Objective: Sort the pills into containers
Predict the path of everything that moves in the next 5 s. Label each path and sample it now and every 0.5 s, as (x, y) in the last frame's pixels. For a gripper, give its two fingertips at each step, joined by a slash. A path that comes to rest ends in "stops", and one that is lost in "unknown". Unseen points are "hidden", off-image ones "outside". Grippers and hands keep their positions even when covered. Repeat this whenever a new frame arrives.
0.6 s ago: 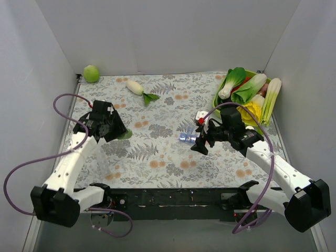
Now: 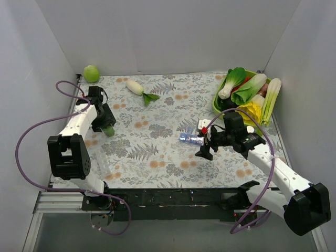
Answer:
small green pill bottle: (108, 130) (108, 130) hidden (108, 130) (103, 122) stops
robot's left gripper: (101, 131)/(112, 126) (102, 118)/(116, 110) (164, 133)/(174, 132) (173, 125)/(179, 123) (181, 125)/(185, 124) (187, 125)/(190, 124) (189, 129)/(190, 129) (189, 136)/(190, 136) (189, 135)/(190, 135) (190, 130)/(191, 130) (186, 137)/(186, 137)
robot's right gripper: (195, 154)/(198, 136) (203, 151)/(204, 134) (200, 142)/(199, 127) (198, 146)/(199, 132) (197, 146)/(197, 135) (196, 144)/(196, 137) stops

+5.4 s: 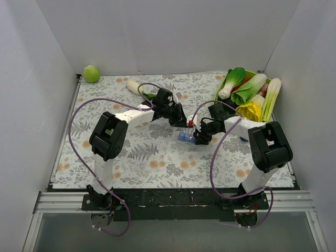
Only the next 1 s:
small green pill bottle: (108, 130) (103, 122) hidden
robot's left gripper: (190, 127)/(191, 127) (188, 141)/(189, 141) (181, 132)/(183, 132)

